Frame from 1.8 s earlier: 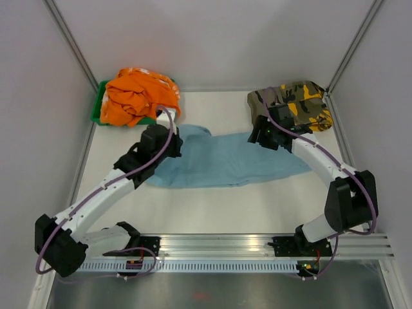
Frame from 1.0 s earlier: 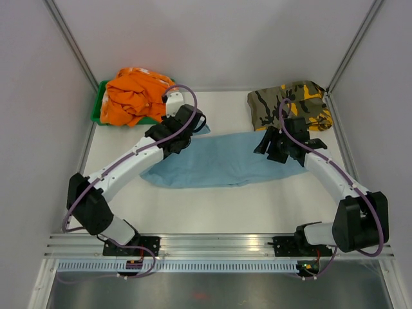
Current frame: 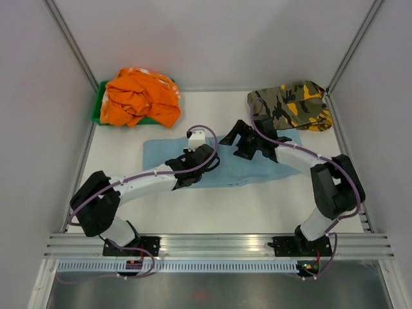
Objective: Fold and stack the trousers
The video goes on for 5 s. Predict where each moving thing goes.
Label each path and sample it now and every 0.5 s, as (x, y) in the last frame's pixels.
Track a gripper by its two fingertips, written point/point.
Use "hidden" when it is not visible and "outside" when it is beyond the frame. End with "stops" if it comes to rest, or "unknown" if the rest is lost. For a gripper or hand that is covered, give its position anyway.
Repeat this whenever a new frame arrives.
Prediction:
robot's left gripper: (201, 160)/(201, 160) (196, 167)/(196, 167) (188, 165)/(208, 166) (138, 155)/(155, 144) (133, 175)/(148, 163) (136, 174)/(151, 161) (136, 173)/(151, 161) (136, 172)/(150, 160) (135, 172)/(149, 160) (133, 172)/(148, 159) (144, 169)/(157, 158)
robot's right gripper: (221, 143)/(234, 153) (197, 139)/(206, 145) (200, 135)/(213, 137) (225, 125)/(241, 126) (209, 157)/(222, 156) (200, 159)/(215, 158) (198, 154)/(211, 153) (203, 156)/(215, 155) (208, 155)/(208, 155) (220, 146)/(220, 146) (226, 156)/(232, 156)

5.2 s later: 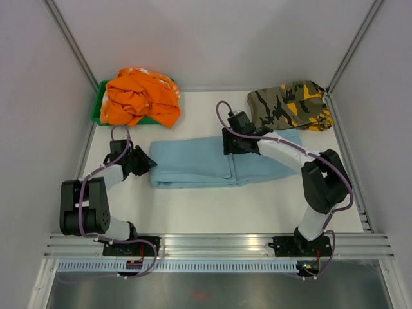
light blue trousers: (227, 160) (218, 154) (227, 150) (242, 153) (243, 153) (243, 153) (243, 153) (243, 153) (248, 153) stops
robot's left gripper: (152, 167)/(156, 163) (145, 137)/(145, 137) (203, 112)/(203, 112) (254, 141)/(254, 141) (268, 146)/(269, 146) (259, 135)/(283, 135) (174, 151)/(191, 144) (176, 151)/(192, 144) (184, 153)/(200, 148) (204, 144)/(221, 141) (212, 153)/(226, 150)
robot's right gripper: (225, 152)/(237, 151) (260, 144)/(273, 147) (295, 142)/(307, 150) (298, 143)/(309, 153) (294, 143)/(304, 153) (291, 137)/(302, 147) (262, 151)/(272, 159) (262, 159)/(262, 159) (286, 155)/(286, 155) (280, 151)/(299, 158) (272, 158)/(288, 165)

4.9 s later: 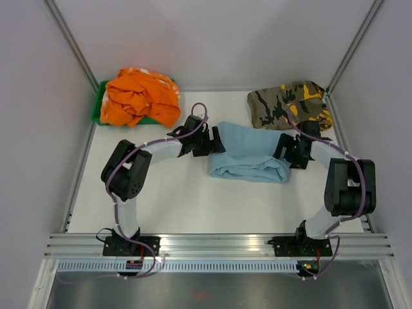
light blue trousers: (250, 153) (250, 146) (267, 114) (293, 83) (291, 105) (290, 106) stops
robot's left gripper: (210, 153)/(225, 150) (222, 151)/(222, 151) (234, 107)/(234, 107) (269, 95)/(269, 95) (264, 107)/(264, 107) (246, 94)/(257, 89) (243, 88)/(258, 91) (258, 101)/(270, 101) (276, 136)/(283, 135) (272, 132)/(272, 132) (282, 114)/(282, 114)
robot's right gripper: (272, 158)/(289, 166) (274, 157)/(274, 157) (291, 103)/(291, 103) (325, 85)/(325, 85) (316, 104)/(317, 104) (312, 81)/(323, 83) (305, 106)/(305, 106) (305, 128)/(305, 128) (305, 126)/(306, 126) (306, 104)/(306, 104) (304, 129)/(304, 129)

